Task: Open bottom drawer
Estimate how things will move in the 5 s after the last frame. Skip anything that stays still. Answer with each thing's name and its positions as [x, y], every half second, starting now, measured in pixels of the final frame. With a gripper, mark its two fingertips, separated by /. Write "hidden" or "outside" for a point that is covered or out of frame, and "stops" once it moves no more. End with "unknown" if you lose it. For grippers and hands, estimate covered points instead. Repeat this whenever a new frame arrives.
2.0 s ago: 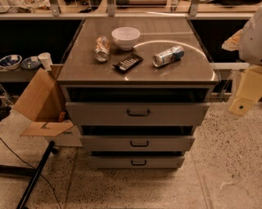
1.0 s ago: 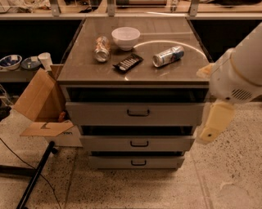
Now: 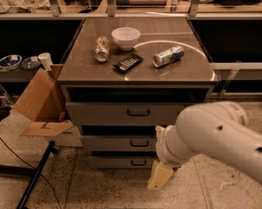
robot gripper with yellow fingers: [156, 127]/[151, 189] [153, 133]/[149, 191] [150, 138]/[147, 193] [151, 141]/[148, 195] [154, 147]/[150, 200] [159, 150]/[154, 198] [163, 152]/[157, 196] [173, 155]/[165, 195] [183, 158]/[172, 194] [186, 155]/[177, 190] [186, 153]/[178, 185]

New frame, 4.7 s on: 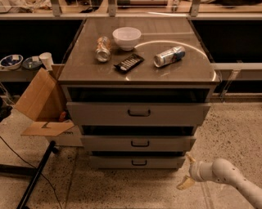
robot gripper with yellow fingers: [186, 154]/[177, 188] [186, 153]/[178, 184] [186, 153]/[180, 183] [187, 154]/[180, 183] [186, 156]/[180, 184] [186, 157]/[179, 185] [185, 156]/[178, 182] [185, 154]/[176, 180] [184, 154]/[175, 180] [185, 156]/[176, 182] [185, 160]/[176, 185]

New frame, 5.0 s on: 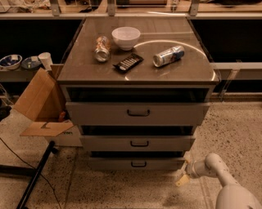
gray drawer with black handle: [137, 161] [137, 162] [137, 163] [137, 164] [137, 164] [137, 164] [137, 165] [137, 166] [137, 167] [137, 168] [137, 170]
robot gripper with yellow fingers: [185, 160]/[176, 185] [185, 166]/[178, 191] [187, 169]/[179, 194] [190, 171]/[181, 196] [190, 167]/[180, 192] [188, 162]/[178, 188] [185, 162]/[176, 190] [185, 165]/[176, 194] [187, 170]/[178, 198] [189, 177]/[179, 205] [191, 182]/[180, 207]

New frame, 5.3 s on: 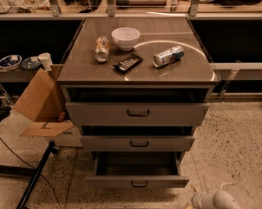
robot gripper with yellow fingers: [192, 185]/[182, 207] [194, 180]/[179, 204] [195, 174]/[177, 200] [195, 168]/[176, 195] [191, 163]/[179, 192] [191, 165]/[181, 193] [191, 170]/[182, 198] [189, 175]/[179, 205] [189, 176]/[179, 207] [190, 178]/[179, 207] [191, 180]/[179, 207]

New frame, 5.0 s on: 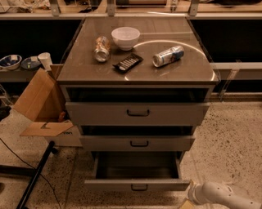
robot gripper with yellow fingers: [191, 180]/[179, 207] [191, 179]/[179, 207] [191, 179]/[179, 207] [190, 179]/[179, 207] [190, 178]/[179, 207] [187, 177]/[177, 207] [184, 175]/[173, 207] [186, 175]/[175, 207] [187, 176]/[177, 207] [189, 177]/[179, 207] [190, 181]/[180, 207]

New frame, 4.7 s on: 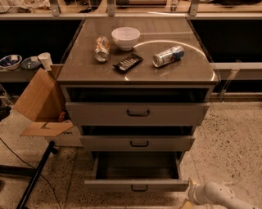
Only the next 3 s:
robot gripper with yellow fingers: [190, 178]/[179, 207] [190, 183]/[180, 207] [192, 188]/[182, 207] [194, 195]/[184, 207] [196, 201]/[186, 207] outside outside

